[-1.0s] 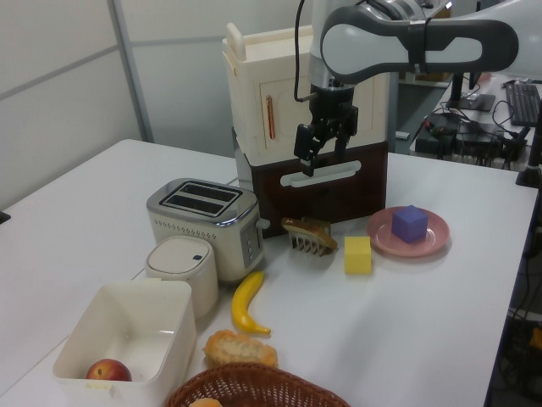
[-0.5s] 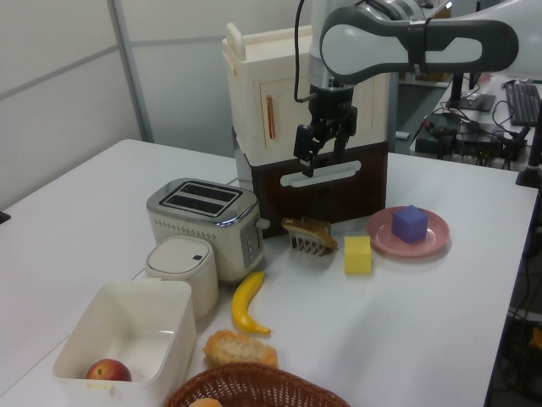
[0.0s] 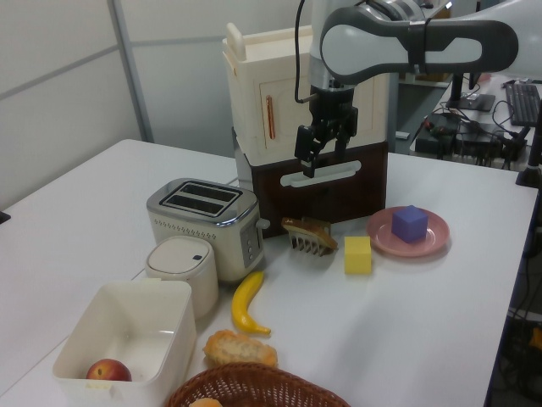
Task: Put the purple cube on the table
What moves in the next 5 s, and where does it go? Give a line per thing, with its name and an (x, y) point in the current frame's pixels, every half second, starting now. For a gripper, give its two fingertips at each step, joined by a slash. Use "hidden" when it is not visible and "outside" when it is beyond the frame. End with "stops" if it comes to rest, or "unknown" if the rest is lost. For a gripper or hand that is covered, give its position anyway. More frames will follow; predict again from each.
purple cube: (410, 224) (410, 224) (410, 224) (410, 224) (410, 224) (410, 223) (411, 222) (394, 220) (359, 219) (330, 244) (318, 275)
gripper: (338, 160)/(310, 176) (381, 159)/(350, 172) (402, 176)/(370, 185) (420, 183)/(389, 194) (427, 198)/(396, 210) (426, 206)/(397, 219) (421, 213)/(402, 223) (409, 207)/(391, 217) (364, 209)/(346, 220) (335, 232)/(317, 244) (325, 259)/(309, 274)

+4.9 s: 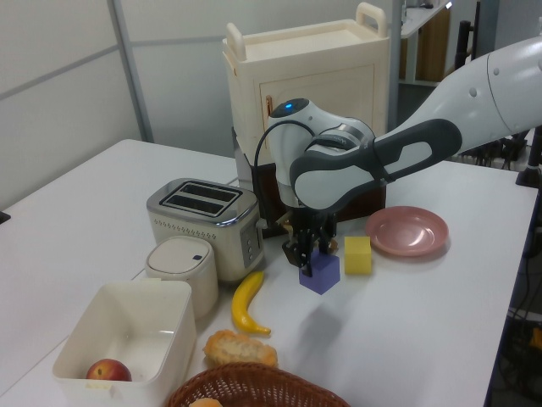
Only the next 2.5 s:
purple cube: (319, 271) (308, 293) stops
gripper: (324, 259)/(309, 274) (329, 252)/(303, 276) (325, 234)/(295, 256) (345, 161)/(315, 180) (357, 150)/(330, 168) (356, 149)/(330, 167)

